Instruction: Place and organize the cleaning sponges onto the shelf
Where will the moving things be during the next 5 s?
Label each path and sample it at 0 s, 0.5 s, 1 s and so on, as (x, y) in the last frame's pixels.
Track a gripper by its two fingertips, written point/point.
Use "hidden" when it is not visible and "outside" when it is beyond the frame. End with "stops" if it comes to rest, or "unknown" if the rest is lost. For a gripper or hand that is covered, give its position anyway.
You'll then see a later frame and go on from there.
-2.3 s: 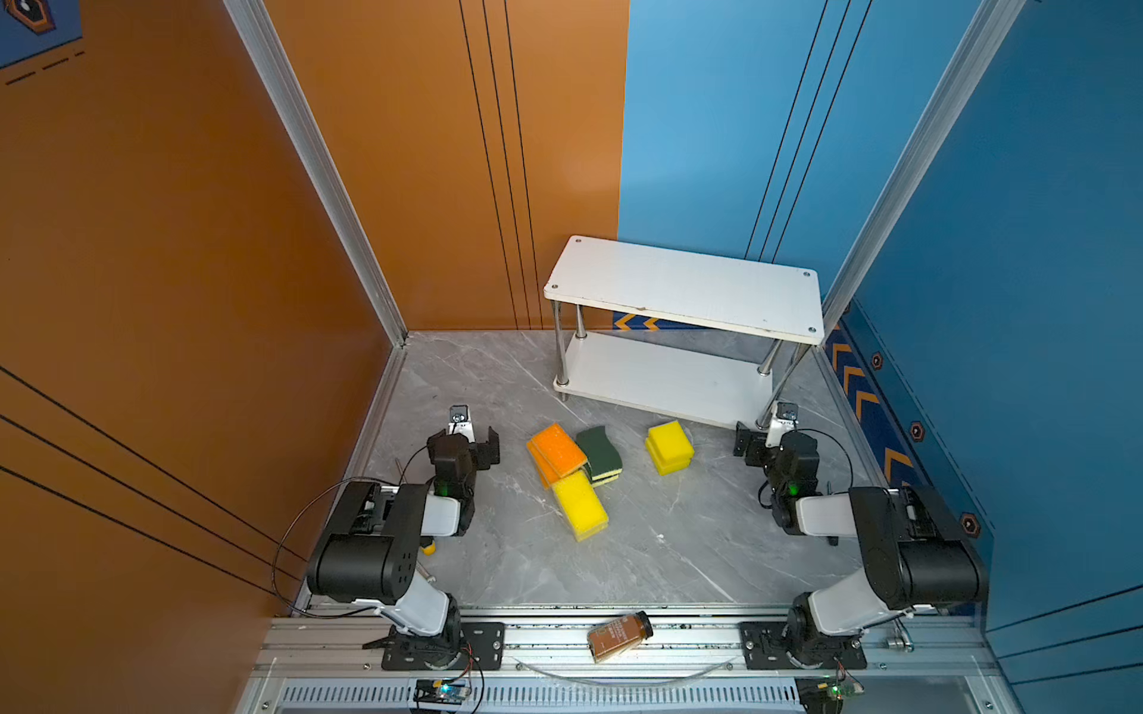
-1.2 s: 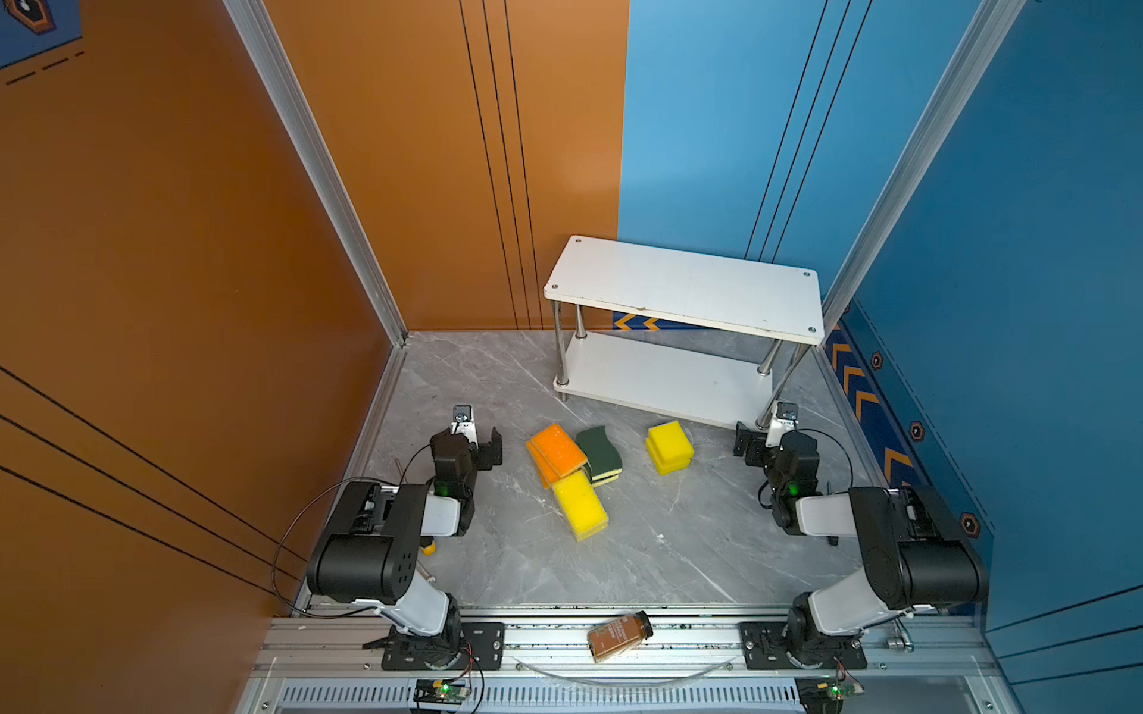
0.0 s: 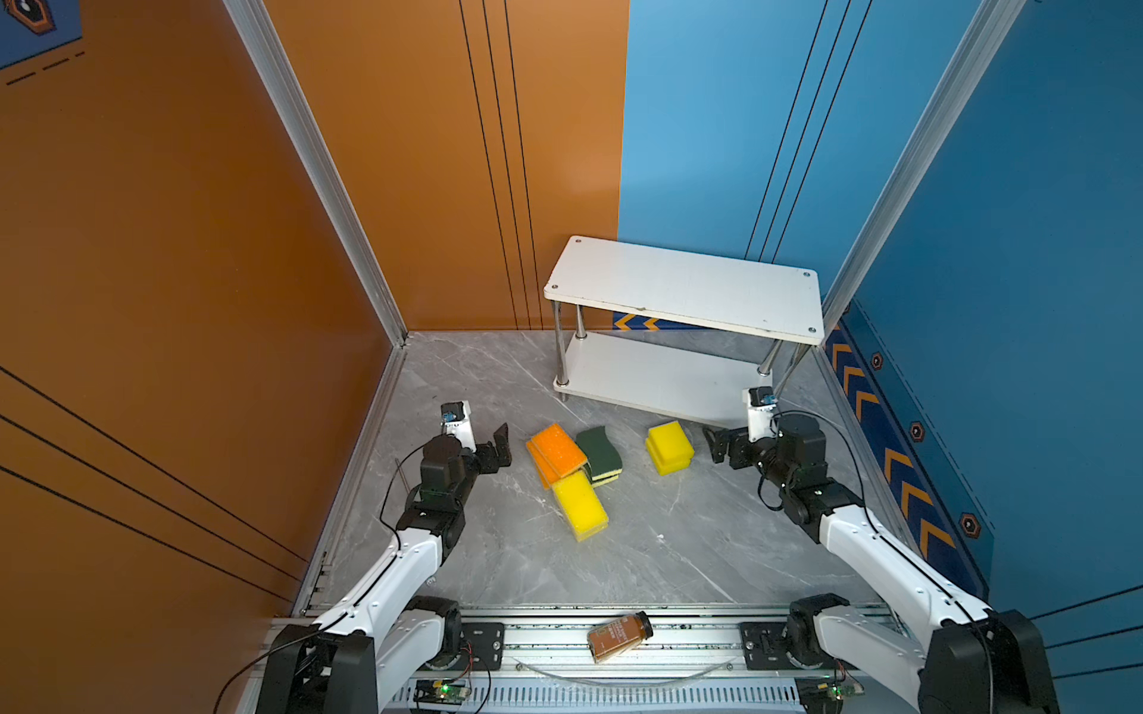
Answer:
yellow sponge: (670, 441) (670, 441) (670, 441) (670, 441) (670, 441) (670, 441) (670, 441) (671, 441) (679, 433) (698, 413) (721, 403)
robot's left gripper: (463, 429)/(507, 427) (477, 446)/(517, 441) (478, 457)/(517, 450) (480, 461)/(519, 454) stops
robot's right gripper: (706, 427)/(747, 419) (668, 452)/(706, 444) (662, 456)/(698, 447) (652, 456)/(689, 443) (656, 454)/(694, 443) (658, 454)/(696, 444) (659, 455)/(693, 446) (663, 457)/(692, 449) (667, 453)/(692, 446) (685, 436)/(709, 433) (718, 411)/(744, 415)

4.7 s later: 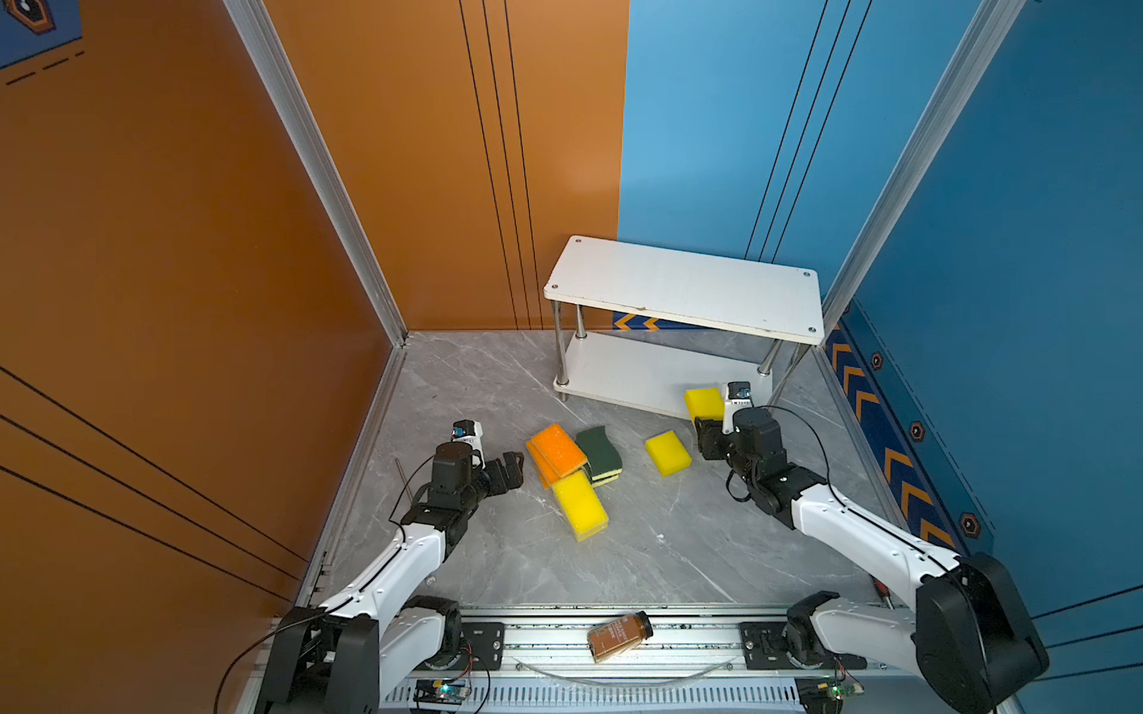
yellow sponge: (705, 405) (731, 401) stops
robot's right gripper: (699, 420)/(724, 419) (725, 410)/(750, 415) stops

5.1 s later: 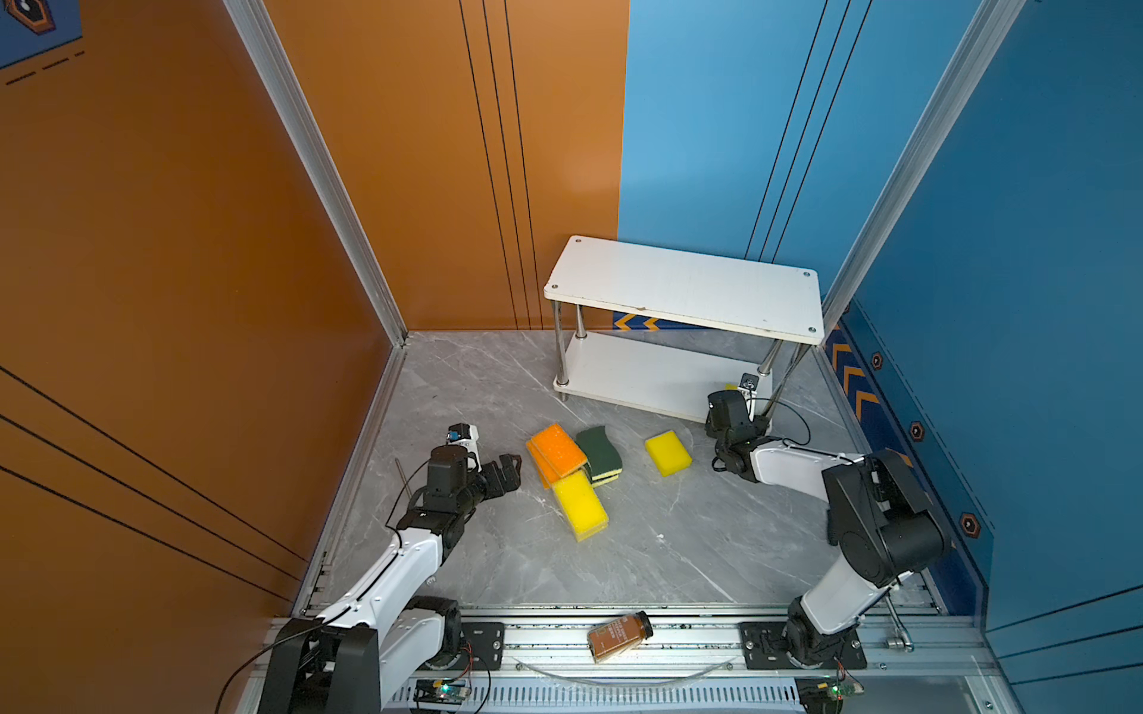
robot's right gripper: (722, 409)/(754, 418) (720, 410)/(755, 420) (718, 410)/(755, 420) (726, 409)/(767, 419) (711, 416)/(757, 421) (662, 460)/(702, 453) (655, 469)/(694, 460) (653, 469)/(692, 459) (651, 465)/(687, 455) (655, 464)/(685, 456) (661, 463)/(686, 458)

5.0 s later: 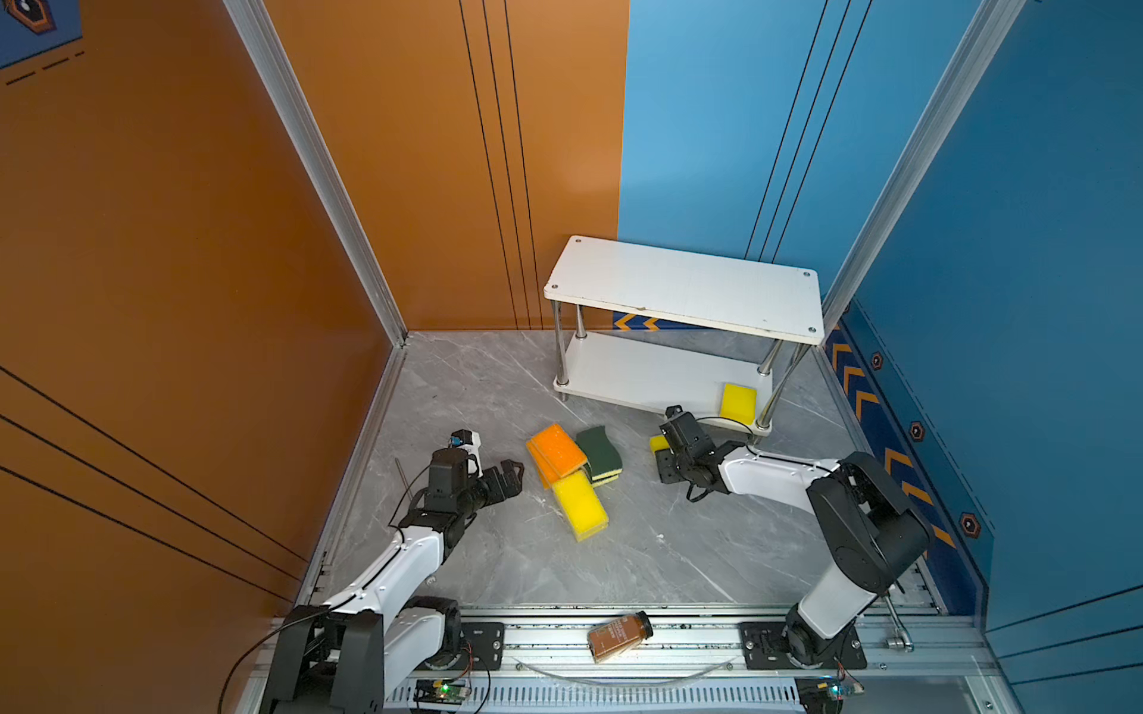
yellow sponge: (672, 452) (679, 428) (689, 396) hidden hidden hidden hidden hidden hidden hidden hidden
robot's right gripper: (661, 463)/(686, 458) (668, 442)/(694, 441) (680, 403)/(708, 407) (686, 397)/(712, 403) (693, 395)/(719, 401) (691, 400)/(717, 407) (686, 399)/(712, 406) stops

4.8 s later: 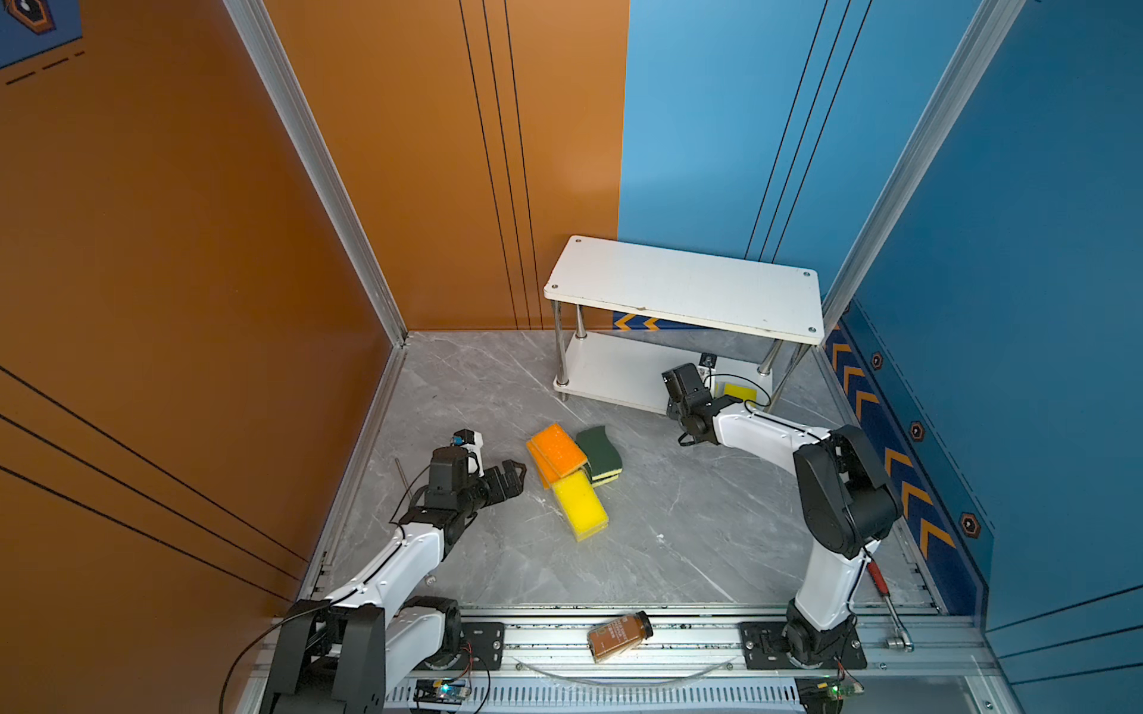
robot's right gripper: (682, 397)/(716, 405) (683, 389)/(722, 397) (677, 402)/(718, 404) (647, 428)/(688, 418) (606, 481)/(643, 463) (595, 477)/(631, 458) (587, 473)/(623, 454) (589, 471)/(622, 455) (594, 468)/(621, 455) (609, 466)/(635, 454) (613, 463)/(640, 453)

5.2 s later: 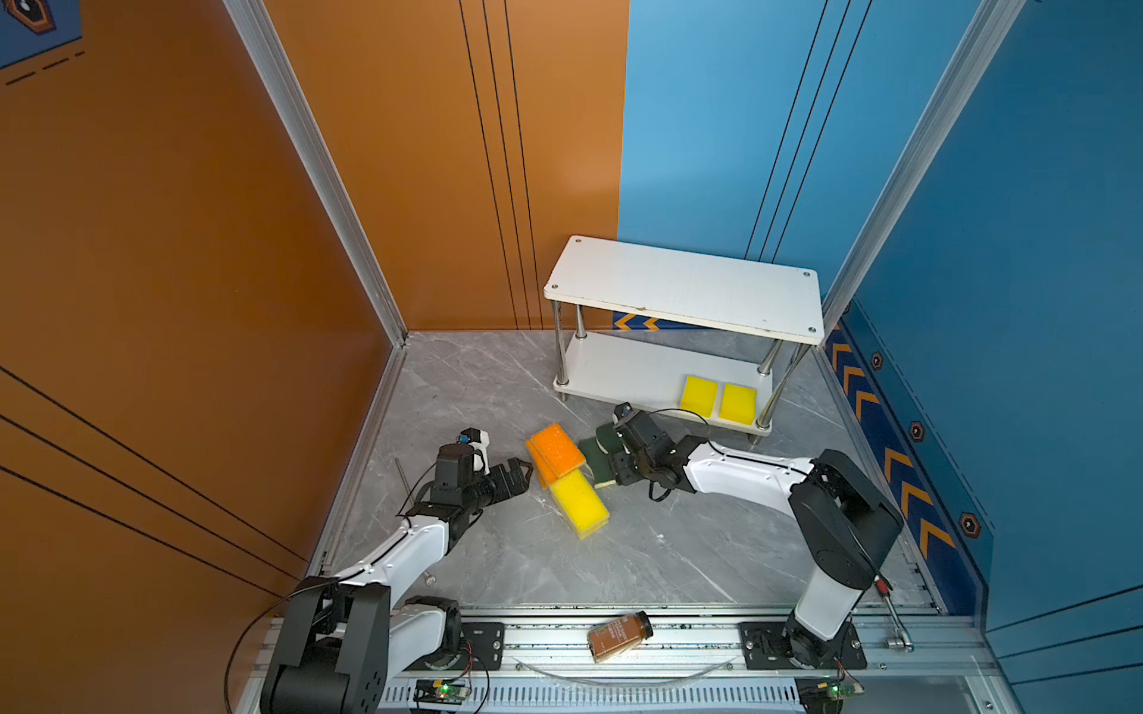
robot's right gripper: (613, 463)/(640, 453) (606, 466)/(633, 455) (596, 470)/(624, 458) (593, 474)/(625, 459) (598, 468)/(634, 452) (583, 484)/(622, 461) (569, 513)/(607, 487) (561, 478)/(601, 457) (541, 469)/(580, 448) (545, 462)/(582, 443) (552, 476)/(589, 454)

